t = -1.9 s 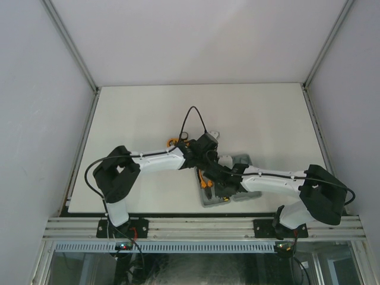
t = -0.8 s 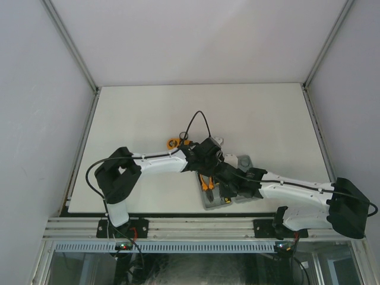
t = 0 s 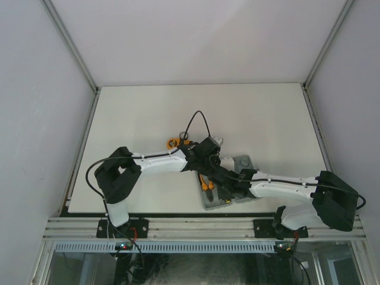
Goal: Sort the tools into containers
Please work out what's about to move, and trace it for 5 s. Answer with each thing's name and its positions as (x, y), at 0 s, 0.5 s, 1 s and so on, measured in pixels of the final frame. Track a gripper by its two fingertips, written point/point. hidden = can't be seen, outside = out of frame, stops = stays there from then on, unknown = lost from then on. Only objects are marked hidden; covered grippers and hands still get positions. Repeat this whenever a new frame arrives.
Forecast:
robot's left gripper: (213, 175)/(213, 175) (212, 166)/(214, 166) (212, 168)/(214, 169) (213, 171)/(214, 171) (213, 170)/(213, 170) (210, 166)/(213, 167) (198, 150)/(203, 151) (175, 157)/(181, 158) (158, 161)/(167, 160) (153, 159)/(163, 157) (157, 147)/(173, 144)
robot's right gripper: (221, 196)/(221, 196) (221, 196)/(221, 196) (221, 196)/(221, 196) (220, 196)/(221, 196) (217, 197)/(217, 197) (216, 194)/(218, 194) (221, 179)/(228, 179) (233, 182)/(243, 184) (236, 203)/(247, 205) (233, 199)/(243, 201) (231, 192)/(241, 193)

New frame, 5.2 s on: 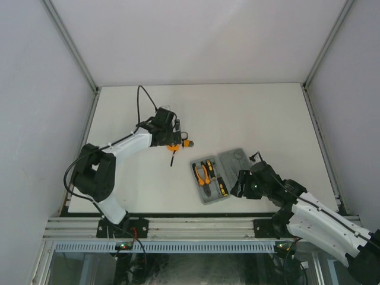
orange tape measure: (173, 145) (173, 145) (173, 145) (173, 147) (173, 148) (173, 153) (173, 165) (172, 166) (172, 166) hidden hidden
robot's left gripper: (162, 143)/(178, 141) (166, 145)/(179, 144) (169, 142)/(176, 142) (161, 148)/(173, 148) (164, 147)/(178, 147) (168, 148)/(179, 149) (168, 164)/(179, 166) (162, 159)/(178, 162) (132, 148)/(149, 144) (118, 153)/(136, 147) (116, 153)/(134, 146)
robot's right gripper: (231, 192)/(242, 193) (231, 193)/(241, 194) (231, 194)/(241, 195) (229, 195)/(239, 195) (229, 195)/(238, 196) (229, 196)/(238, 196) (228, 196)/(238, 197) (222, 187)/(236, 185) (199, 172)/(213, 161) (175, 171)/(180, 152) (176, 182)/(175, 162)

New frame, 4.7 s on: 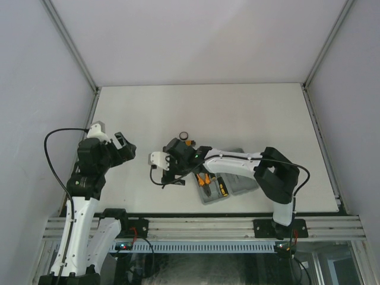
orange tape measure: hidden hidden (171, 169) (172, 168) (173, 166) (173, 166) (172, 167) (174, 166) (175, 165) (179, 165) (202, 164)
robot's right gripper: (174, 179)/(175, 159) (173, 180)/(172, 160) (169, 176)/(169, 157) (170, 172)/(173, 154) (173, 170)/(180, 158) (172, 173)/(184, 162) (170, 174)/(181, 160) (169, 173)/(179, 160) (171, 170)/(179, 162) (174, 169)/(182, 161) (199, 170)/(208, 163)

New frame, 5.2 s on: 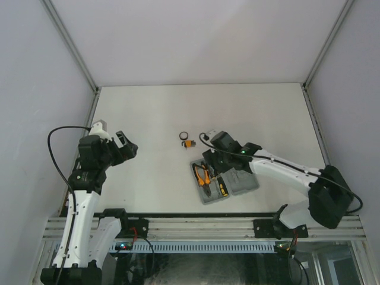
grey tool case: (224, 176) (224, 176) (224, 176) (224, 176) (224, 176) (218, 177) (213, 177) (209, 176) (205, 175) stops
orange tape measure: (214, 164) (233, 169) (238, 170) (238, 169) (238, 169) (238, 169) (236, 171) (231, 174) (226, 177) (222, 176) (221, 176)
short black and yellow screwdriver: (212, 175) (212, 175) (212, 175) (212, 175) (211, 174) (207, 173) (202, 173) (197, 172) (193, 172) stops
robot's left gripper: (119, 153)/(136, 146) (145, 155)/(160, 152) (183, 174)/(194, 172) (194, 179)/(198, 178) (196, 181)/(199, 180) (195, 179)/(196, 178) (181, 173)/(181, 173) (174, 176)/(176, 175) (164, 179)/(173, 176) (160, 178)/(169, 175) (159, 178)/(168, 175)
robot's right gripper: (212, 170)/(222, 164) (235, 173)/(246, 172) (234, 172)/(245, 171) (233, 172)/(244, 171) (233, 172)/(244, 171) (233, 172)/(244, 171) (229, 176)/(241, 175) (224, 182)/(235, 181) (222, 179)/(233, 178) (213, 174)/(225, 174) (213, 177)/(228, 176)

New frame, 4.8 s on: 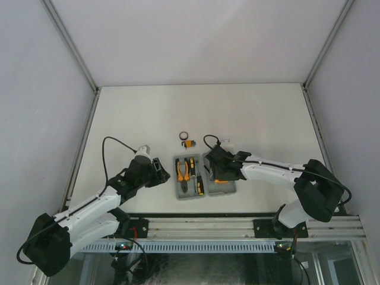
orange tape measure: (221, 176) (221, 176) (221, 178) (222, 178) (222, 177) (221, 177) (222, 180) (224, 182) (224, 183) stops
robot's right gripper: (214, 177)/(227, 177) (214, 175)/(231, 171) (212, 177)/(222, 162) (218, 185)/(222, 167) (218, 182)/(219, 168) (219, 181)/(222, 169) (216, 181)/(226, 174) (218, 181)/(230, 180) (218, 181)/(231, 181) (218, 181)/(233, 179) (215, 179)/(226, 172)

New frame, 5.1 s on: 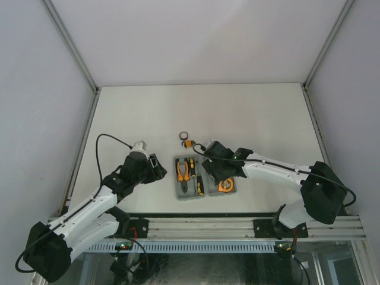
orange tape measure: (226, 185) (226, 185) (228, 186) (228, 185) (228, 179) (228, 177) (228, 177) (228, 177) (228, 177) (227, 177) (224, 177)
robot's right gripper: (215, 179)/(225, 173) (218, 185)/(228, 177) (223, 177)/(224, 176) (226, 175)/(226, 175) (226, 169)/(226, 169) (224, 163)/(234, 164) (218, 171)/(232, 162) (218, 178)/(230, 168) (220, 181)/(230, 170) (221, 181)/(229, 173) (218, 180)/(227, 172)

